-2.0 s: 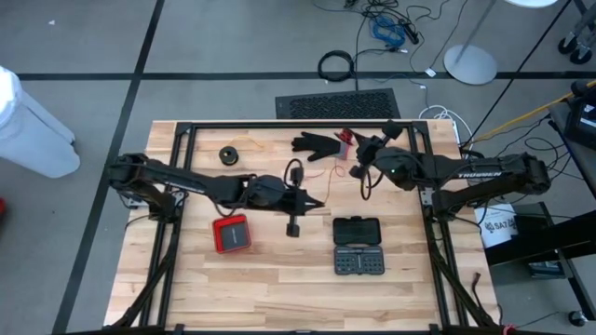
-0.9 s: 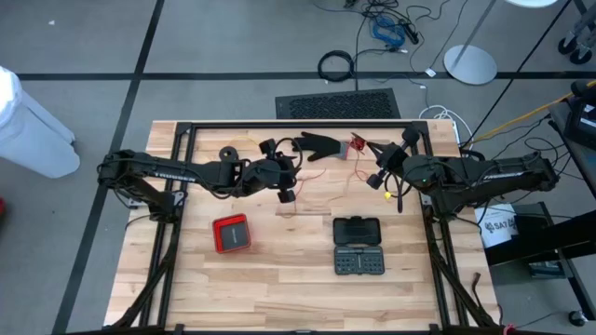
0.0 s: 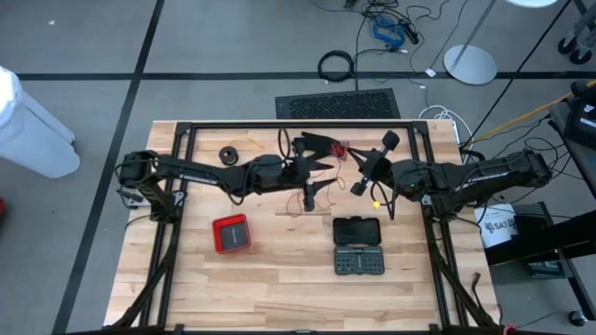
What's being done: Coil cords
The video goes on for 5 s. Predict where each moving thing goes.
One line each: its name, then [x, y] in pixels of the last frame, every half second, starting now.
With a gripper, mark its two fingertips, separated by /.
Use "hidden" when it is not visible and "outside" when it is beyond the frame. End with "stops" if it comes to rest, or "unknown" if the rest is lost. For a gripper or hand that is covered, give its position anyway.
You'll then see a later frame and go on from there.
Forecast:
robot's left gripper: [334, 166]/[336, 179] [336, 170]/[337, 182] [334, 169]/[335, 175] [330, 171]/[330, 171] [314, 165]/[314, 165] [336, 191]/[336, 191] [315, 171]/[315, 171] [307, 166]/[307, 166] [331, 196]/[331, 196] [324, 188]/[324, 188] [295, 155]/[295, 155]
robot's right gripper: [348, 150]/[348, 150] [341, 151]/[341, 151] [338, 152]/[338, 152] [340, 155]/[340, 155] [341, 161]/[341, 161] [339, 140]/[339, 140] [345, 150]/[345, 150] [342, 158]/[342, 158] [345, 136]/[345, 136] [347, 145]/[347, 145] [352, 158]/[352, 158]

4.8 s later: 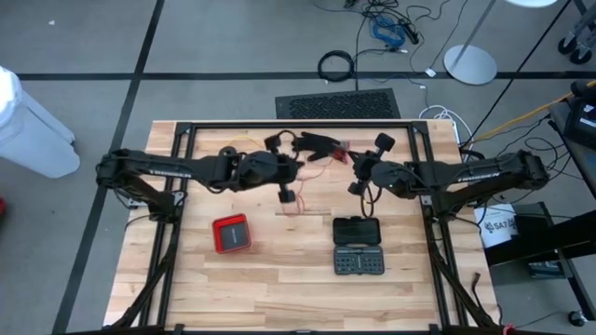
black spool for red wire: [339, 154] [349, 163] [352, 163] [353, 164] [351, 168] [346, 166] [342, 165] [339, 167] stops
robot's left gripper: [304, 161]/[304, 161] [296, 155]/[297, 157] [288, 141]/[293, 154] [293, 151]/[295, 164] [309, 168]/[308, 182] [337, 175]/[337, 189] [340, 174]/[341, 183] [334, 182]/[334, 182] [325, 175]/[326, 179] [332, 166]/[335, 178] [336, 174]/[337, 174]
robot's right gripper: [350, 153]/[350, 153] [360, 163]/[360, 163] [361, 162]/[361, 162] [364, 161]/[364, 161] [359, 167]/[359, 167] [353, 162]/[353, 162] [352, 162]/[352, 162] [349, 165]/[349, 165] stops

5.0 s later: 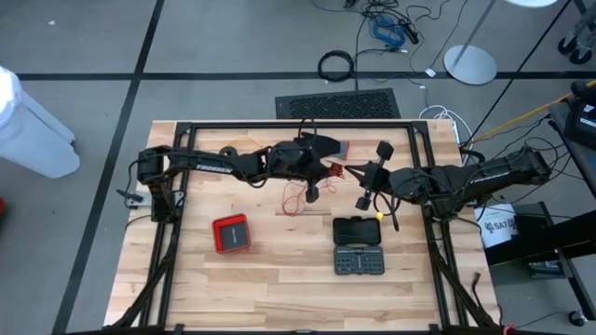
black spool for red wire: [336, 169] [335, 163] [340, 168] [334, 159] [333, 147] [333, 165] [337, 168] [343, 143] [341, 146] [333, 151] [328, 153]
robot's left gripper: [336, 174]/[337, 174] [344, 196]/[344, 197] [324, 176]/[324, 176] [323, 186]/[323, 186] [332, 199]/[332, 199] [301, 156]/[301, 156] [307, 173]/[307, 173] [325, 196]/[325, 201] [311, 169]/[312, 181] [330, 163]/[332, 176] [333, 161]/[335, 173]
robot's right gripper: [346, 167]/[346, 167] [345, 161]/[345, 161] [350, 167]/[350, 167] [344, 156]/[344, 156] [343, 147]/[343, 147] [343, 164]/[343, 164] [348, 166]/[348, 166] [352, 145]/[352, 145] [351, 146]/[351, 146] [341, 152]/[341, 152] [338, 153]/[338, 153]

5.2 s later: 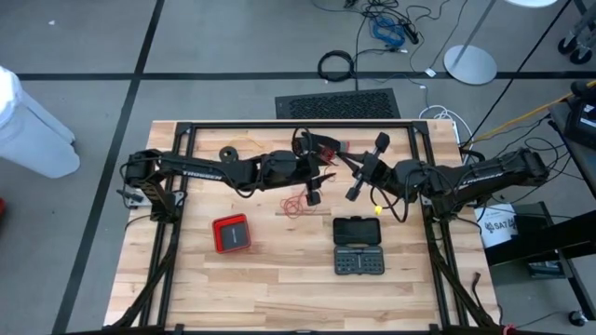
black spool for red wire: [328, 154] [328, 154] [327, 154] [326, 154] [330, 162] [330, 160] [329, 160] [331, 167] [332, 175] [339, 169] [343, 164]
robot's left gripper: [333, 163]/[335, 172] [331, 162]/[333, 170] [330, 166]/[331, 168] [334, 176]/[334, 176] [321, 173]/[321, 173] [307, 172]/[307, 172] [329, 200]/[329, 200] [311, 177]/[311, 177] [289, 161]/[289, 161] [305, 180]/[305, 186] [325, 173]/[327, 188]
robot's right gripper: [338, 153]/[338, 153] [338, 154]/[338, 154] [338, 154]/[338, 154] [337, 152]/[337, 152] [344, 161]/[344, 161] [340, 164]/[340, 164] [339, 147]/[339, 147] [338, 160]/[338, 160] [339, 176]/[339, 176] [351, 167]/[351, 167] [353, 163]/[353, 163]

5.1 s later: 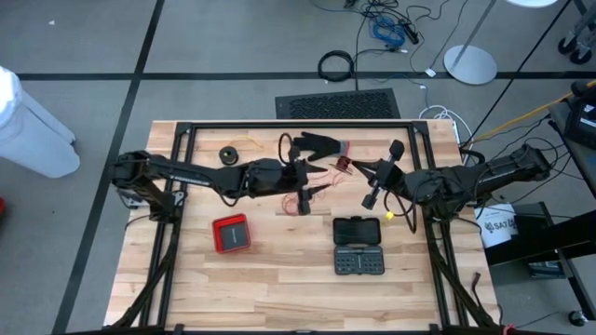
black spool for red wire: [343, 164] [338, 167] [336, 168] [335, 169] [335, 170] [335, 169] [332, 163] [331, 161] [332, 169] [333, 150] [333, 166]
robot's left gripper: [328, 170]/[331, 185] [336, 171]/[340, 185] [339, 173]/[341, 180] [342, 186]/[342, 186] [331, 182]/[331, 182] [312, 174]/[312, 174] [333, 199]/[333, 199] [310, 170]/[310, 170] [312, 175]/[312, 175] [333, 204]/[333, 204] [313, 174]/[313, 174]
robot's right gripper: [353, 163]/[353, 163] [348, 166]/[348, 166] [346, 166]/[346, 166] [346, 162]/[346, 162] [350, 165]/[350, 165] [344, 166]/[344, 166] [341, 147]/[341, 147] [342, 161]/[342, 161] [342, 169]/[342, 169] [341, 148]/[341, 148] [345, 165]/[345, 165]

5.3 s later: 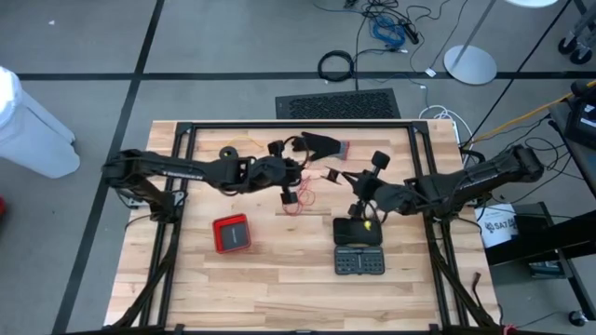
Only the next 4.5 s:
black spool for red wire: [332, 175] [336, 174] [340, 172] [341, 175] [341, 185] [340, 195] [337, 197] [336, 192] [335, 175] [333, 161]
robot's left gripper: [304, 167]/[304, 167] [332, 202]/[332, 202] [321, 187]/[321, 187] [299, 160]/[299, 160] [317, 188]/[316, 197] [326, 179]/[326, 191] [332, 185]/[332, 196] [332, 190]/[332, 191] [327, 167]/[327, 167] [326, 156]/[326, 156]
robot's right gripper: [343, 173]/[343, 173] [346, 149]/[346, 149] [353, 158]/[353, 158] [355, 177]/[355, 177] [362, 175]/[362, 175] [351, 189]/[351, 189] [346, 193]/[346, 193] [346, 192]/[346, 192] [350, 191]/[351, 185] [334, 188]/[335, 183]

